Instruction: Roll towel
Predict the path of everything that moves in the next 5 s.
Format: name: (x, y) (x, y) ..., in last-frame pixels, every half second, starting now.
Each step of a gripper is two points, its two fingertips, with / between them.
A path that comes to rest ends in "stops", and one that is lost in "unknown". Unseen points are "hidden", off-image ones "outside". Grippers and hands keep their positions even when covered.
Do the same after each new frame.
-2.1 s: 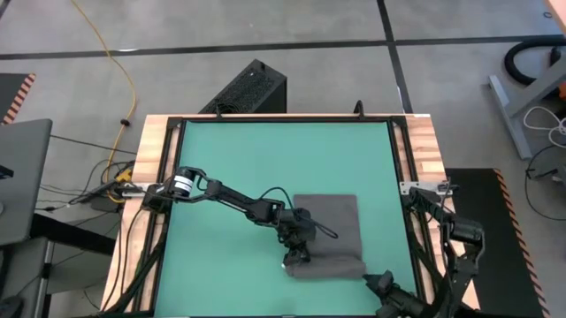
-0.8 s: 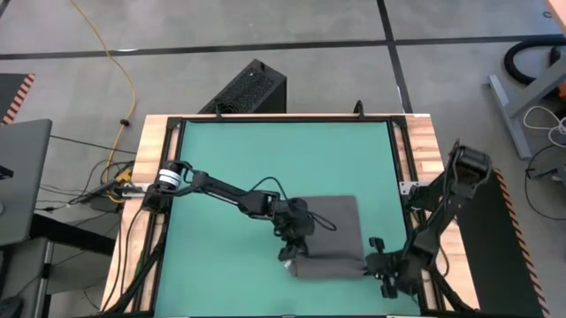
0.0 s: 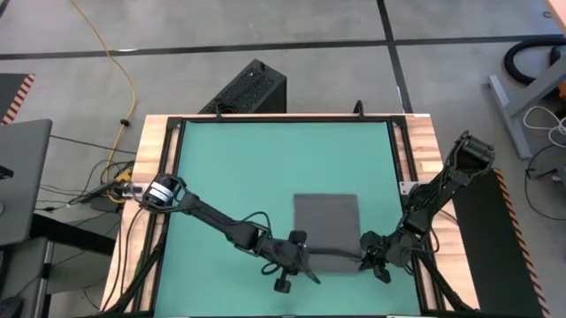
gray towel: (327, 233) (327, 233) (326, 233) (325, 238) (323, 248) (321, 249) (321, 249) (320, 248) (314, 247) (316, 248) (320, 248)
robot's left gripper: (311, 269)/(311, 269) (314, 265)/(310, 277) (308, 257)/(305, 274) (303, 270)/(302, 272) (289, 279)/(290, 281) (290, 271)/(291, 272) (290, 271)/(290, 273) (289, 270)/(291, 276) (289, 271)/(291, 276) (276, 257)/(277, 264) (299, 255)/(299, 265)
robot's right gripper: (359, 269)/(359, 269) (358, 269)/(358, 268) (359, 270)/(359, 269) (359, 271)/(359, 270) (360, 285)/(359, 279) (362, 303)/(355, 289) (350, 304)/(344, 290) (349, 287)/(346, 274) (347, 280)/(347, 278) (348, 282)/(348, 280) (348, 284)/(348, 283)

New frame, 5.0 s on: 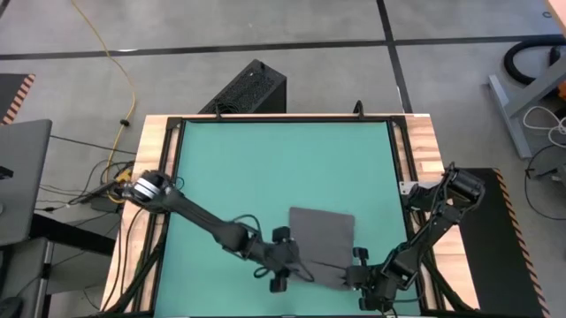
robot's right gripper: (348, 284)/(348, 283) (350, 283)/(349, 281) (350, 274)/(350, 273) (359, 283)/(354, 274) (375, 290)/(368, 278) (374, 285)/(368, 273) (369, 284)/(362, 272) (367, 297)/(360, 286) (357, 294)/(350, 280) (354, 288)/(347, 272) (351, 281)/(349, 274)

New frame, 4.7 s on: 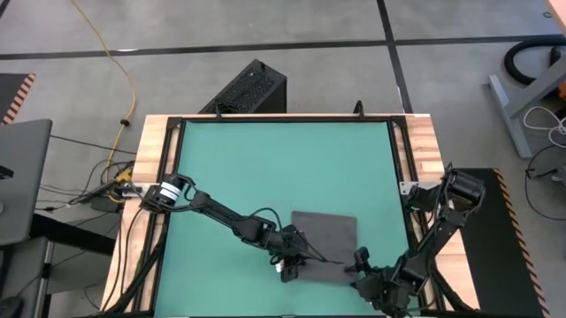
robot's left gripper: (300, 263)/(300, 263) (301, 259)/(301, 260) (305, 257)/(305, 262) (305, 257)/(305, 262) (318, 249)/(318, 253) (331, 263)/(331, 263) (324, 270)/(324, 270) (322, 268)/(322, 268) (329, 248)/(329, 248) (326, 251)/(326, 251) (320, 250)/(320, 250)
robot's right gripper: (351, 285)/(346, 270) (353, 278)/(353, 276) (355, 274)/(355, 273) (351, 269)/(351, 268) (352, 270)/(352, 269) (351, 269)/(350, 268) (349, 268)/(349, 267) (347, 250)/(347, 250) (350, 246)/(351, 245) (350, 246)/(350, 245) (353, 254)/(353, 246)

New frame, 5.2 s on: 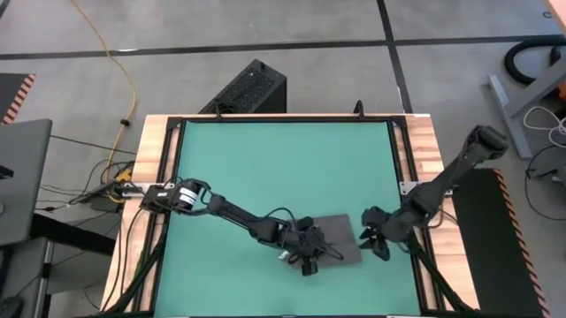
gray towel: (322, 242) (322, 242) (322, 242) (321, 246) (317, 259) (310, 262) (304, 263) (300, 256) (299, 254) (298, 250) (303, 249)
robot's left gripper: (320, 251)/(320, 251) (319, 251)/(319, 251) (318, 252)/(318, 252) (317, 256)/(317, 256) (316, 272)/(316, 272) (313, 274)/(313, 274) (307, 272)/(307, 272) (282, 260)/(282, 260) (301, 268)/(301, 268) (291, 258)/(291, 258) (288, 254)/(288, 254)
robot's right gripper: (360, 250)/(360, 240) (363, 270)/(357, 258) (355, 267)/(351, 255) (352, 266)/(351, 265) (349, 271)/(349, 269) (335, 253)/(334, 252) (323, 243)/(323, 242) (321, 240)/(321, 239) (321, 240)/(321, 238) (321, 241)/(321, 240) (324, 244)/(324, 242)

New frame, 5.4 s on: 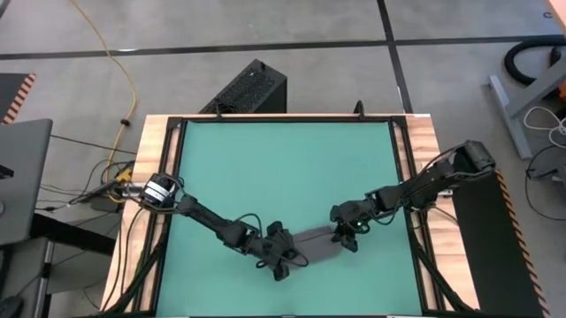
gray towel: (307, 247) (305, 249) (303, 251) (302, 251) (302, 250) (298, 248) (294, 246) stops
robot's left gripper: (291, 255)/(291, 255) (294, 259)/(294, 259) (296, 257)/(296, 257) (298, 252)/(298, 252) (289, 248)/(289, 248) (276, 248)/(276, 248) (270, 241)/(270, 241) (268, 233)/(268, 233) (289, 245)/(289, 245) (301, 238)/(302, 247) (299, 228)/(301, 239)
robot's right gripper: (332, 242)/(332, 238) (337, 239)/(336, 233) (339, 261)/(335, 251) (329, 257)/(326, 247) (328, 254)/(325, 245) (326, 251)/(324, 241) (318, 243)/(317, 234) (321, 261)/(320, 252) (326, 274)/(324, 264) (337, 286)/(333, 276) (341, 289)/(336, 279)

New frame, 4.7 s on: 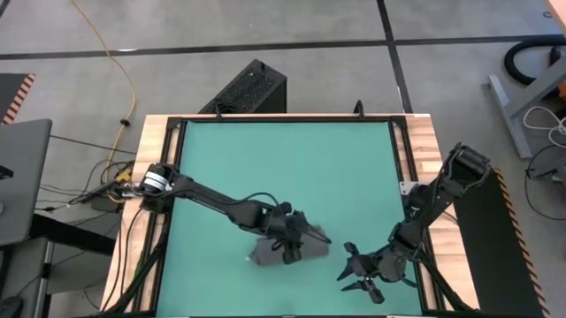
gray towel: (290, 246) (290, 246) (290, 246) (283, 243) (260, 239) (229, 239) (210, 235) (204, 231) stops
robot's left gripper: (301, 232)/(304, 243) (299, 229)/(301, 240) (301, 232)/(303, 243) (291, 231)/(294, 241) (261, 223)/(266, 232) (221, 227)/(229, 232) (197, 218)/(206, 221) (193, 206)/(202, 210) (209, 207)/(216, 211) (210, 200)/(215, 203) (244, 202)/(247, 207)
robot's right gripper: (341, 290)/(336, 279) (340, 288)/(335, 278) (338, 287)/(334, 277) (335, 283)/(331, 273) (335, 284)/(332, 273) (336, 285)/(332, 275) (333, 282)/(330, 272) (327, 275)/(324, 265) (319, 266)/(316, 257) (319, 256)/(314, 246) (333, 212)/(331, 201)

